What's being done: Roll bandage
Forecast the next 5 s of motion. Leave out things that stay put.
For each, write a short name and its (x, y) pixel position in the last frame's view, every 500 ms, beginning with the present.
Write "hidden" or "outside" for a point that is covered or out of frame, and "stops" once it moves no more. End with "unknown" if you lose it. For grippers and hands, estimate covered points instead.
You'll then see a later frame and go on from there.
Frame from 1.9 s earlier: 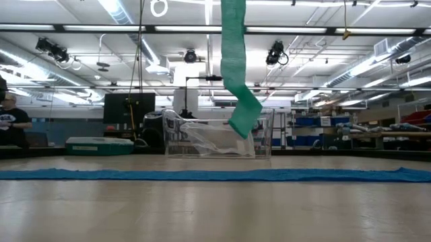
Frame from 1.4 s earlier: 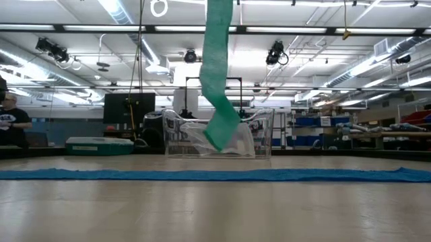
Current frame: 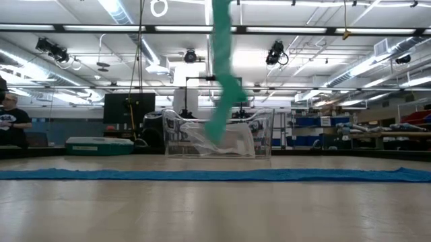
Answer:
green bandage: (224, 71) (235, 66) (230, 65) (230, 69) (257, 72) (249, 75) (242, 72) (279, 74) (274, 71) (225, 63) (234, 70)

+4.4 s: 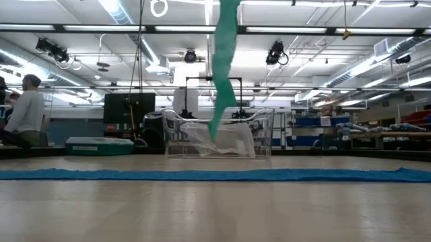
green bandage: (223, 62) (232, 69) (201, 66) (213, 66) (203, 60) (213, 54) (213, 47) (222, 42) (223, 49) (225, 61) (227, 55)

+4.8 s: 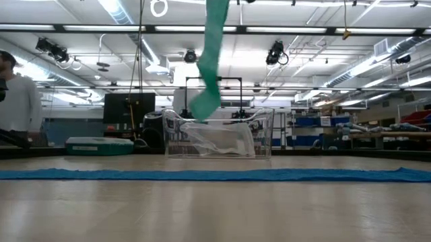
green bandage: (209, 62) (254, 46) (230, 66) (226, 78) (239, 77) (245, 75) (231, 69) (236, 65) (238, 63) (237, 60) (236, 60)

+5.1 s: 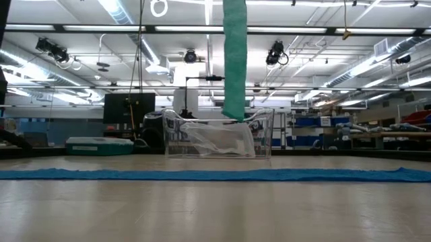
green bandage: (235, 60) (227, 60) (231, 60) (226, 58) (228, 61) (251, 68) (237, 70) (245, 73) (236, 73) (245, 71) (248, 68)

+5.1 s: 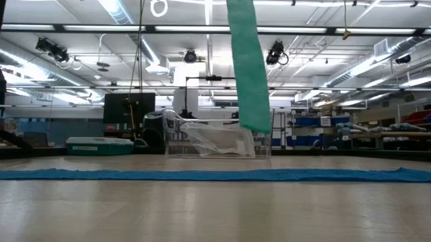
green bandage: (249, 67) (231, 61) (243, 58) (234, 54) (233, 52) (231, 50) (229, 52) (227, 58) (225, 65) (223, 65) (221, 63)

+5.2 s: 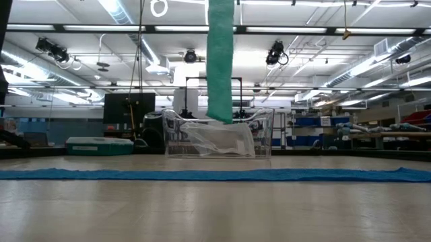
green bandage: (220, 62) (239, 48) (267, 47) (256, 47) (261, 48) (265, 48) (266, 46) (262, 43) (265, 54) (266, 78) (249, 80)

